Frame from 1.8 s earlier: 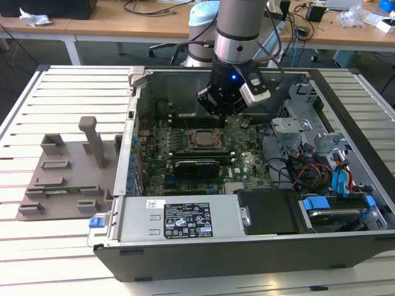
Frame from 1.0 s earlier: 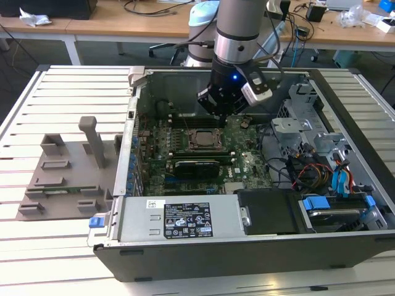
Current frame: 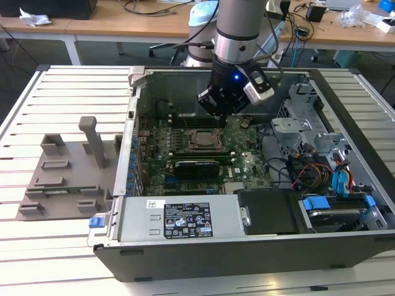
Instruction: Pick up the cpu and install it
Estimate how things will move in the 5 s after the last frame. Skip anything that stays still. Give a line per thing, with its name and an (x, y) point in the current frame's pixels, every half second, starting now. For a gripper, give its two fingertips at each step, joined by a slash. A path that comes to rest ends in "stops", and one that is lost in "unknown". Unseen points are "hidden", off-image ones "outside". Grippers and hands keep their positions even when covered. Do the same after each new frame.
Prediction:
gripper: (221, 127)/(221, 127) (221, 127)/(221, 127) (221, 127)/(221, 127) (221, 127)/(221, 127) (218, 127)/(218, 127) (215, 127)/(214, 127) (213, 127)/(213, 127) (211, 127)/(211, 127) (209, 127)/(209, 127) (207, 127)/(207, 127) (206, 127)/(206, 127)

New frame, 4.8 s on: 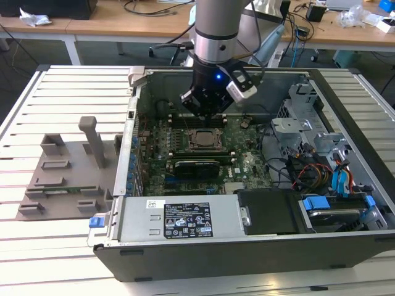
gripper: (206, 127)/(206, 127) (205, 127)/(205, 127) (203, 127)/(202, 127) (201, 127)/(201, 127) (200, 127)/(199, 127) (197, 127)/(197, 127) (195, 127)/(195, 127) (193, 127)/(193, 127) (190, 127)/(190, 127) (189, 127)/(188, 127) (187, 127)/(187, 127)

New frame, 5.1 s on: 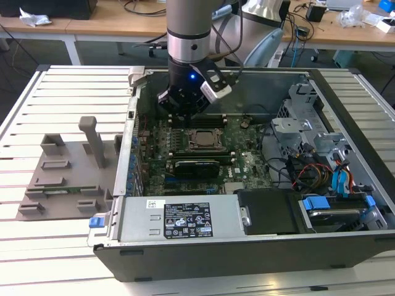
gripper: (187, 127)/(186, 127) (185, 127)/(185, 127) (182, 127)/(182, 127) (180, 123)/(180, 123) (178, 119)/(178, 119) (176, 117)/(176, 117) (176, 115)/(176, 115) (176, 115)/(176, 115) (179, 115)/(178, 115) (181, 115)/(181, 115) (182, 115)/(182, 115)

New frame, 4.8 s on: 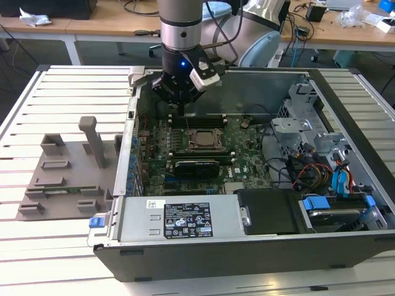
thin metal CPU socket lever: (187, 122) (188, 122) (193, 122) (201, 124) stops
gripper: (181, 115)/(181, 115) (184, 115)/(184, 115) (187, 115)/(186, 115) (189, 115)/(189, 115) (193, 115)/(193, 115) (196, 115)/(196, 115) (198, 116)/(198, 116) (198, 118)/(198, 118) (197, 120)/(197, 120) stops

